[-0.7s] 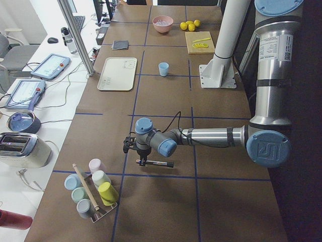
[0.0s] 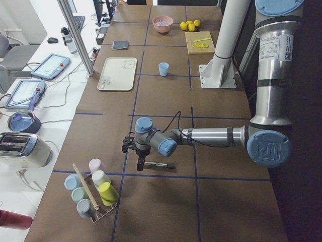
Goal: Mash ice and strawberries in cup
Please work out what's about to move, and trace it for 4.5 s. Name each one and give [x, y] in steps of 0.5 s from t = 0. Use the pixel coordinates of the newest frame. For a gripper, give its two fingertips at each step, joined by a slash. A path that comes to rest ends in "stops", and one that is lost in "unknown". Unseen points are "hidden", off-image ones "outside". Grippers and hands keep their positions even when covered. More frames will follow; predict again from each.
robot's left gripper: [141, 170]/[144, 157] [137, 170]/[143, 156] [137, 173]/[143, 156] [140, 180]/[145, 162] [141, 182]/[146, 164] [142, 184]/[146, 165] stops

